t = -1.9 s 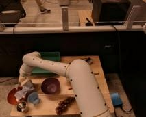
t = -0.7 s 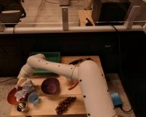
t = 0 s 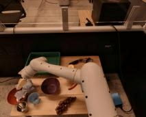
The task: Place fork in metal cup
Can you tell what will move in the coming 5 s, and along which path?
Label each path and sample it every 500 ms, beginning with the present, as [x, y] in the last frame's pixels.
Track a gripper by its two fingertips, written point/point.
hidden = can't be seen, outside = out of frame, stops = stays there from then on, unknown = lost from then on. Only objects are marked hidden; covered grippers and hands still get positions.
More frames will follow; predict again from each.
metal fork: [18, 91] [18, 91] [18, 90] [18, 89] [16, 87] [15, 84] [13, 84] [14, 87] [15, 91] [15, 94] [17, 97]
robot's right gripper: [15, 87]/[16, 73] [13, 87]/[14, 74] [13, 83]/[13, 79] [14, 81]/[14, 80] [13, 77]/[13, 76] [9, 76]/[9, 75] [5, 76]/[5, 75] [6, 78]/[6, 77] [8, 82]/[8, 81] [7, 85]/[7, 84] [8, 88]/[8, 87]

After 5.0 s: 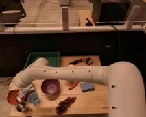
metal fork: [17, 97] [18, 99] [19, 100] [20, 101] [20, 101] [20, 102] [21, 102] stops
robot's right gripper: [8, 88]/[8, 87] [10, 89]/[10, 88] [12, 90]/[12, 89] [13, 92]/[13, 90] [14, 92]/[14, 91] [15, 98]/[11, 89] [18, 99]/[10, 84] [18, 98]/[9, 84] stops

